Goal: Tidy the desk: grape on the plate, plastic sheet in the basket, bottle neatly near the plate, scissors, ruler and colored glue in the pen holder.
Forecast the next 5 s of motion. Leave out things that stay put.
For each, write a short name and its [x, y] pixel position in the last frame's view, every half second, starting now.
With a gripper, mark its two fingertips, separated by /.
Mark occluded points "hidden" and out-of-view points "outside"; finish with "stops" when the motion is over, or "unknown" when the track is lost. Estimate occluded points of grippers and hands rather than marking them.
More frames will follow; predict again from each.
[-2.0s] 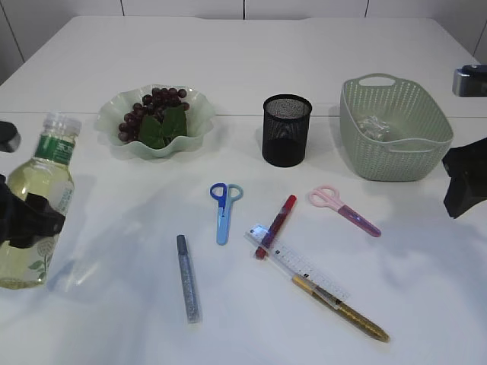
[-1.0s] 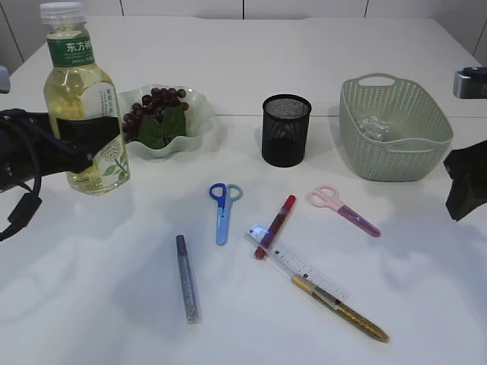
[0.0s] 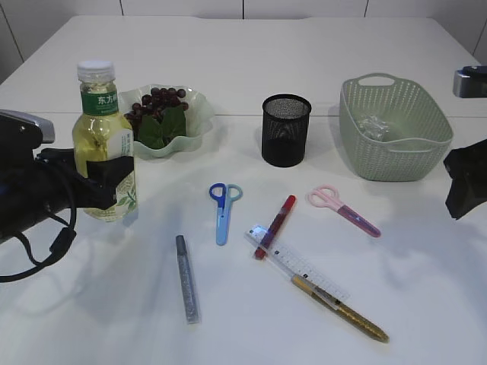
bottle of yellow tea: [104, 149] [121, 159] [123, 154] stops
robot's left gripper: [109, 157]/[134, 164] [125, 168]/[147, 175] [128, 160]/[152, 167] [124, 158]/[156, 166] [113, 117]/[151, 127] [96, 57]/[129, 66] [31, 56]/[69, 63] outside outside outside outside
robot's right gripper: [455, 212]/outside [455, 212]/outside [455, 212]/outside [455, 212]/outside [455, 211]/outside [455, 212]/outside [457, 216]/outside [458, 219]/outside [458, 212]/outside [395, 132]/[431, 122] [341, 166]/[367, 150]

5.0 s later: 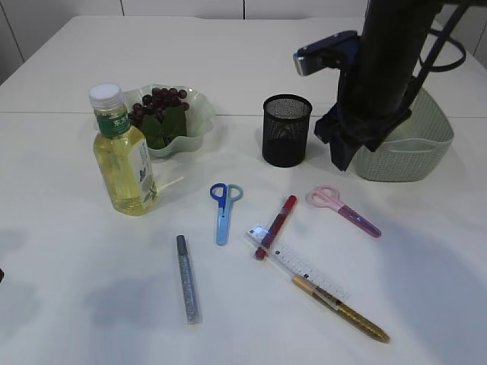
pink scissors: [342, 209] [342, 209] [342, 209] [342, 209] [342, 209] [342, 209] [342, 209] [342, 210] [340, 213] [338, 216] [336, 218]
robot's right gripper: [341, 161]/[367, 145] [338, 189]/[362, 173] [326, 202]/[350, 187] [326, 219]/[349, 204] [332, 218]/[354, 204] [327, 212]/[349, 197] [329, 213]/[350, 198] [328, 221]/[349, 206] [330, 219]/[351, 204] [330, 222]/[350, 208] [333, 220]/[341, 214]

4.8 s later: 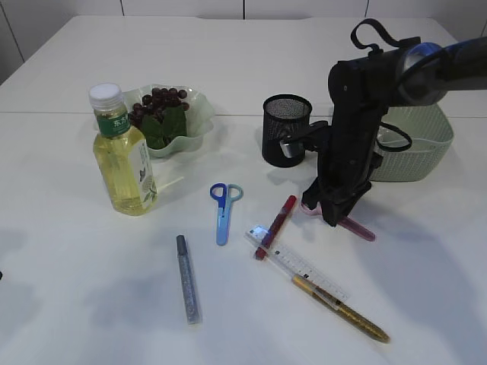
pink scissors: [336, 217] [335, 220] [334, 222] [326, 198] [313, 156] [300, 115] [292, 75] [286, 48] [283, 72] [290, 121] [291, 121]
robot's right gripper: [332, 221]/[343, 213] [333, 220]/[341, 214] [331, 225]/[338, 220] [332, 217]/[339, 213] [325, 182]/[332, 179] [303, 118]/[309, 117] [284, 66]/[291, 65] [284, 48]/[291, 46] [280, 75]/[287, 74] [277, 80]/[289, 77] [292, 62]/[306, 61]

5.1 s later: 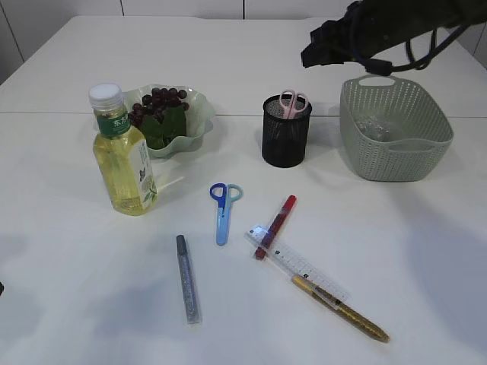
robot's left gripper: outside outside outside/[6, 280] stops
robot's right gripper: [307, 59]/[322, 58] [327, 67]/[348, 68] [316, 100]/[341, 100] [271, 82]/[297, 83] [215, 85]/[239, 86] [204, 145]/[225, 143] [210, 181]/[230, 179] [212, 193]/[238, 190] [213, 204]/[240, 200] [215, 211]/[241, 207] [217, 209]/[243, 205]

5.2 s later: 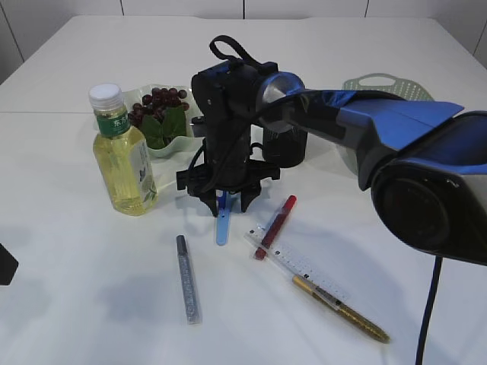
blue scissors: [224, 209] [226, 210] [227, 210] [228, 211] [222, 213] [214, 214] [208, 213] stops
robot's right gripper: [217, 209]/[243, 205] [219, 208]/[241, 205] [221, 209]/[237, 206] [223, 208]/[234, 207] [218, 211]/[228, 210] [218, 207]/[225, 206] [215, 200]/[230, 197] [209, 205]/[225, 197] [203, 219]/[222, 207] [209, 218]/[227, 206] [208, 220]/[226, 208]

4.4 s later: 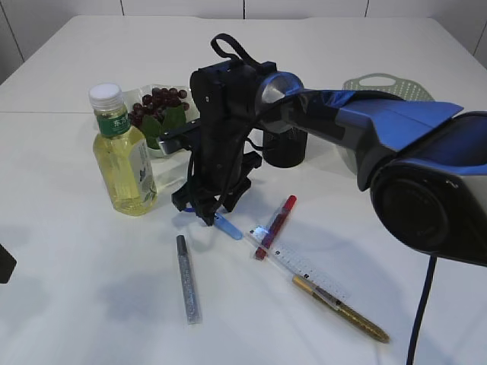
blue scissors: [208, 213] [208, 214] [207, 215] [213, 206] [226, 182] [239, 158] [262, 120] [290, 73] [291, 63] [278, 72] [273, 76]
robot's left gripper: outside/[5, 274] outside/[5, 273] outside/[5, 273] outside/[5, 273] outside/[5, 273] outside/[5, 273] outside/[6, 272] outside/[6, 272] outside/[1, 285] outside outside
robot's right gripper: [209, 218]/[227, 206] [208, 220]/[226, 208] [211, 218]/[221, 212] [207, 216]/[215, 211] [203, 192]/[212, 188] [232, 167]/[242, 163] [288, 100]/[298, 98] [314, 59]/[322, 61] [284, 65]/[290, 66] [279, 63]/[284, 61] [276, 81]/[281, 79]

